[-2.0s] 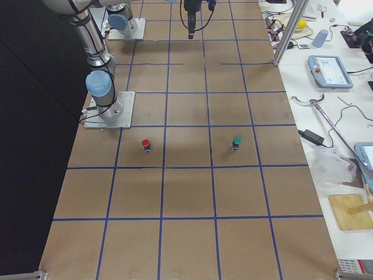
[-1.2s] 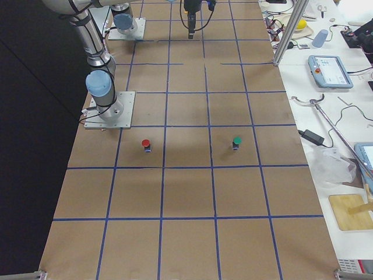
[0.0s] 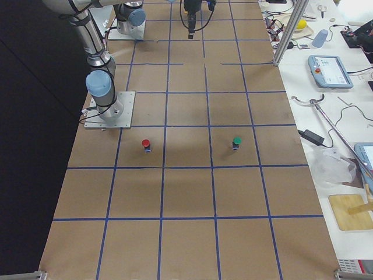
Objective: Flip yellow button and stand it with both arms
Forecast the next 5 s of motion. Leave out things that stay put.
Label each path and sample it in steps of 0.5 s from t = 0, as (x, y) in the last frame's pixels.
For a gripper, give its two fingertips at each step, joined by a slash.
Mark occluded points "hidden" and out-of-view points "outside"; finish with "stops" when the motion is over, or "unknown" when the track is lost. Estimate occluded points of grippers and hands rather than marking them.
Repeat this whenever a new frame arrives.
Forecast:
yellow push button: hidden hidden hidden hidden hidden hidden (186, 17) hidden hidden hidden (183, 8)
robot's left gripper: outside/(191, 2) outside/(190, 5) (187, 2)/(189, 7) (186, 5)/(188, 9) (189, 5)/(190, 7) (186, 6)/(187, 7) (184, 10)/(185, 9) (187, 13)/(187, 9) (186, 10)/(186, 5) (183, 8)/(183, 1) (181, 6)/outside
robot's right gripper: (190, 28)/(191, 39) (190, 28)/(191, 39) (190, 28)/(191, 39) (190, 27)/(191, 38) (191, 28)/(191, 39) (191, 28)/(191, 39) (191, 28)/(191, 39) (192, 28)/(191, 40) (193, 29)/(189, 44) (191, 23)/(181, 40) (189, 10)/(176, 25)

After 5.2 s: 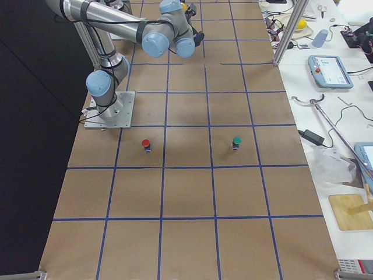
yellow push button: (183, 8) hidden hidden hidden hidden (182, 6) hidden hidden hidden (188, 97) (194, 114)
robot's left gripper: (182, 6)/outside (182, 6)/outside (183, 6)/outside (183, 6)/outside (183, 6)/outside (184, 8)/outside (185, 8)/outside (187, 9)/outside (186, 9)/(187, 3) (190, 2)/(191, 2) outside
robot's right gripper: (189, 7)/(177, 21) (188, 0)/(176, 14) (188, 1)/(177, 15) (190, 2)/(181, 14) (187, 4)/(182, 10) (187, 4)/(183, 10) (186, 8)/(182, 15) (184, 31)/(182, 38) (179, 61)/(181, 68) (183, 86)/(189, 91) (193, 112)/(200, 115)

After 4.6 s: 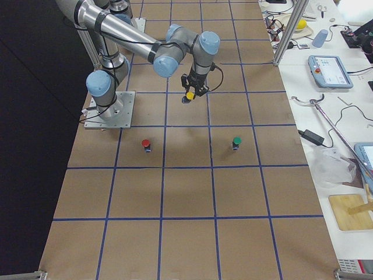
yellow push button: (188, 97) (196, 119) (199, 128) (202, 136) (199, 138) (196, 141) (193, 144) stops
robot's right gripper: (187, 93)/(193, 97) (195, 120)/(202, 122) (199, 134)/(207, 133) (199, 134)/(205, 131) (195, 137)/(201, 133) (192, 141)/(198, 137) (189, 141)/(201, 134) (194, 130)/(211, 125) (200, 100)/(219, 100) (198, 60)/(216, 67) (199, 32)/(209, 43)

